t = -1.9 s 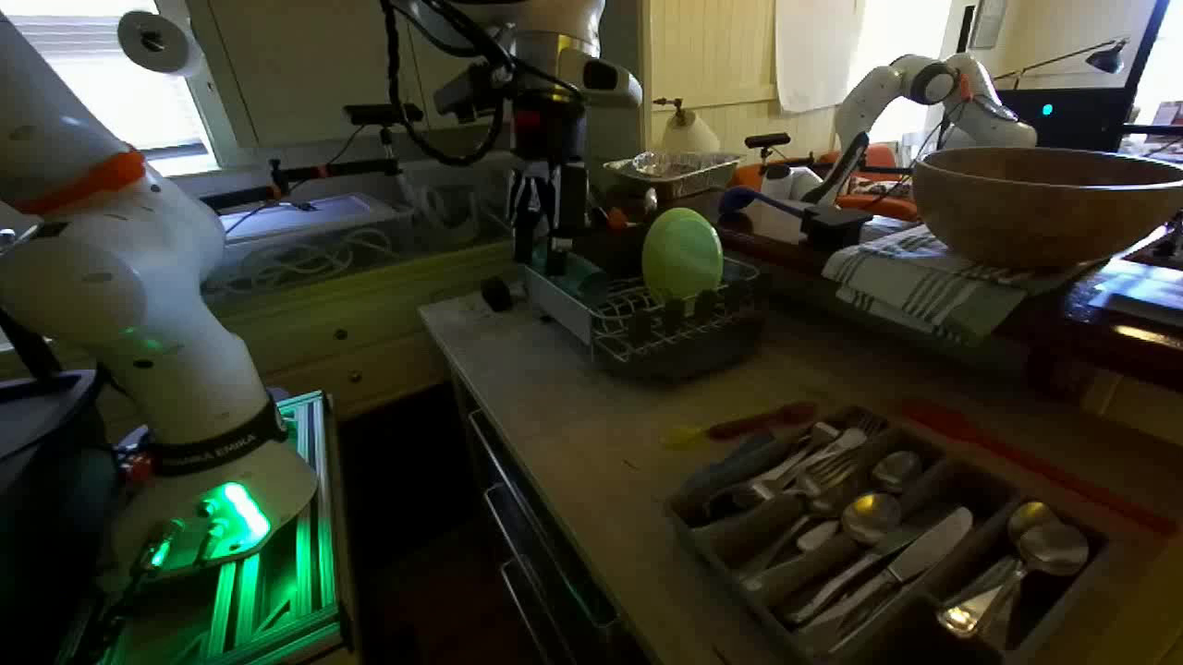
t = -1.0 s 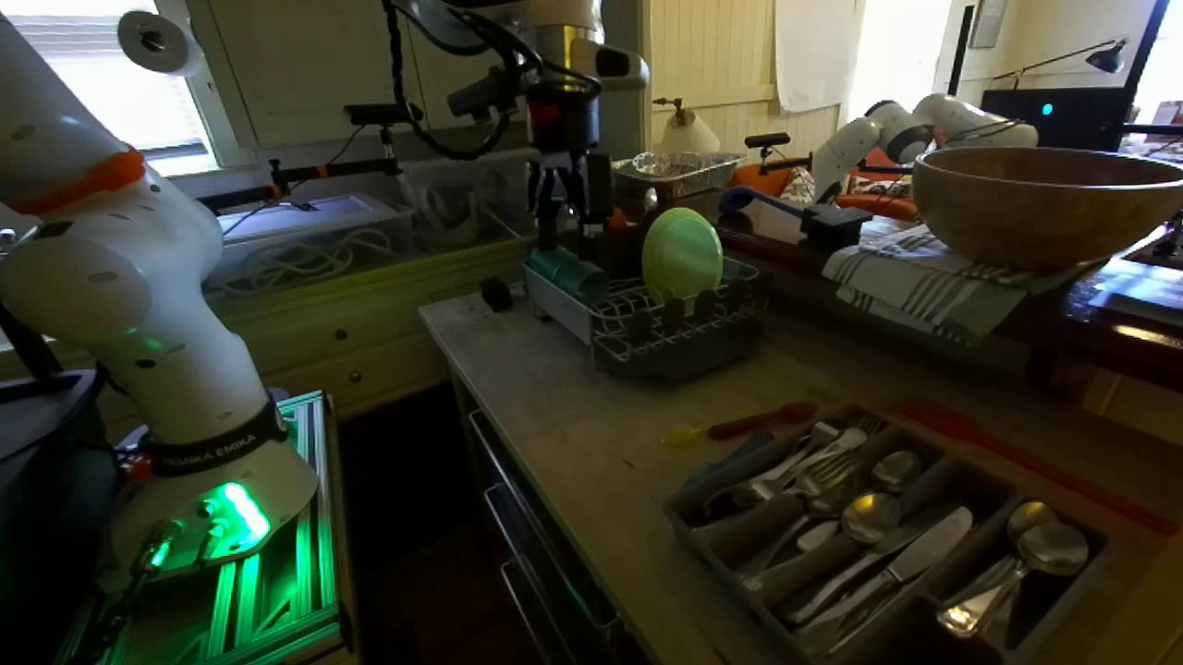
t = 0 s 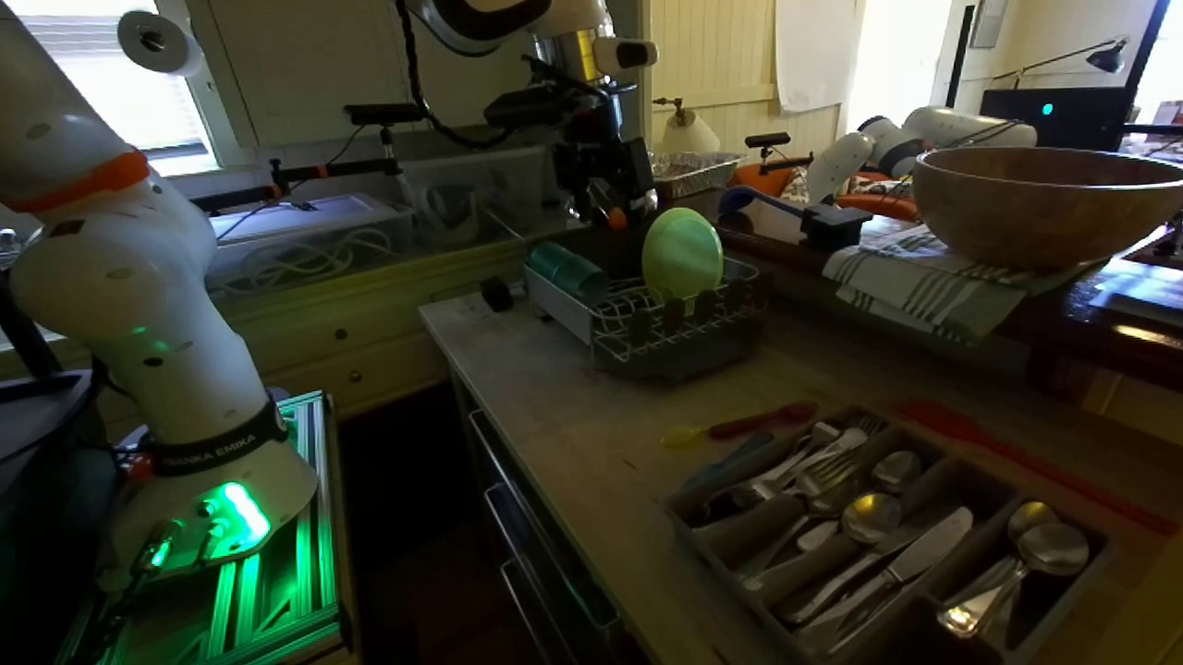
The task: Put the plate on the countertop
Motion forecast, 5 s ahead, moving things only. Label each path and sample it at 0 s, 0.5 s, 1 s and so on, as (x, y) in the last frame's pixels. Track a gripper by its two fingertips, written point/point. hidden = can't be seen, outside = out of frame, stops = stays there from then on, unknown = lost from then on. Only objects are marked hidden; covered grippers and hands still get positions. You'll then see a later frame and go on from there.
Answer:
light green plate: (682, 255) (682, 255) (682, 255) (682, 255) (681, 255) (681, 255) (678, 255) (680, 249) (702, 211) (712, 196) (720, 195)
gripper: (635, 227)/(589, 222) (677, 190)/(625, 191) (687, 193)/(631, 198) (708, 199)/(653, 215) (717, 208)/(666, 227) (714, 224)/(672, 238) (707, 230)/(691, 235) (706, 224)/(694, 228) (724, 176)/(716, 179) (745, 148)/(736, 151) (758, 154)/(747, 155)

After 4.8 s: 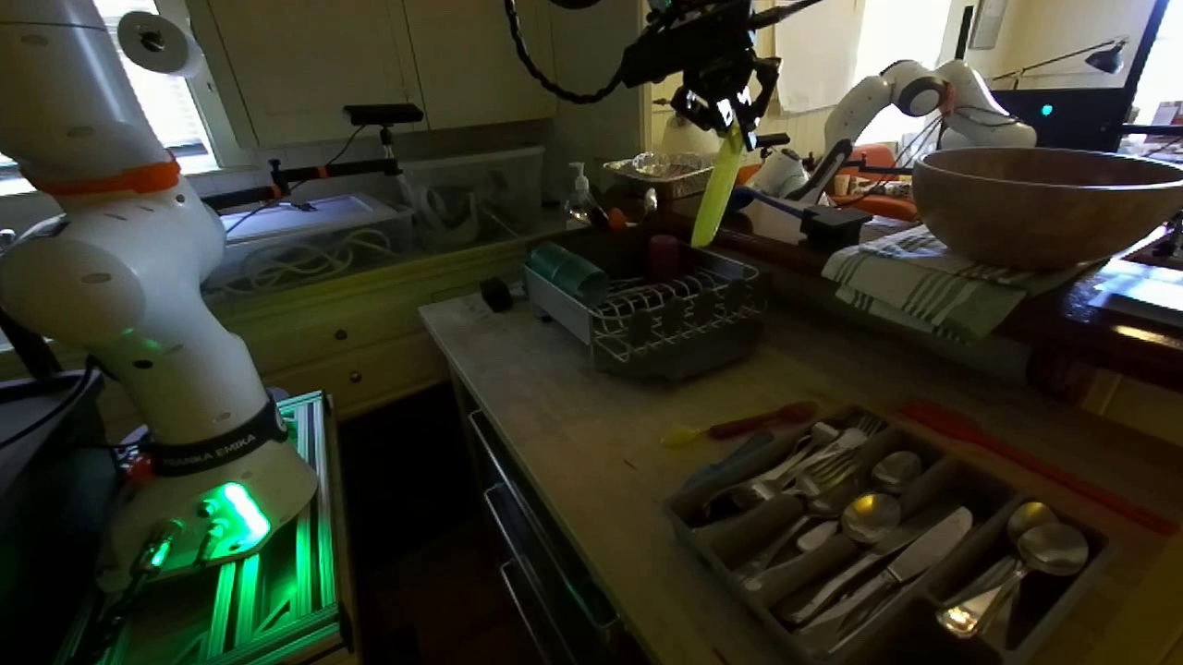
light green plate: (717, 187) (725, 209) (738, 238) (755, 274) (750, 319) (742, 356) (740, 372) (738, 378) (738, 377) (738, 370) (739, 366)
gripper: (752, 148)/(741, 150) (766, 173)/(755, 173) (774, 225)/(763, 222) (784, 267)/(776, 262) (762, 323)/(758, 316) (750, 364)/(747, 356) (741, 385)/(740, 378) (741, 391)/(740, 383) (745, 385)/(743, 378) stops

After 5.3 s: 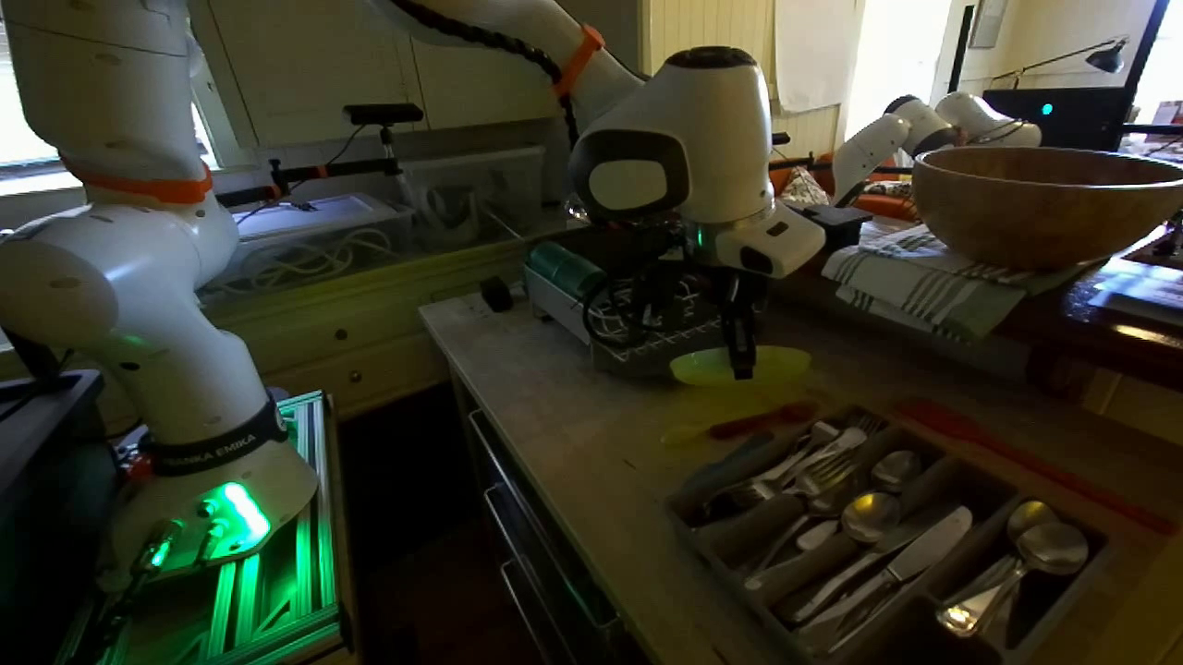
light green plate: (741, 366) (759, 368) (784, 373) (797, 374) stops
gripper: (743, 378)/(742, 370) (758, 383)/(757, 375) (782, 388)/(782, 381) (793, 388)/(794, 381) (793, 390)/(794, 381) (774, 430)/(778, 396) (784, 424)/(788, 378) (804, 399)/(806, 353) (819, 353)/(814, 308) (798, 324)/(779, 285) (792, 313)/(757, 281)

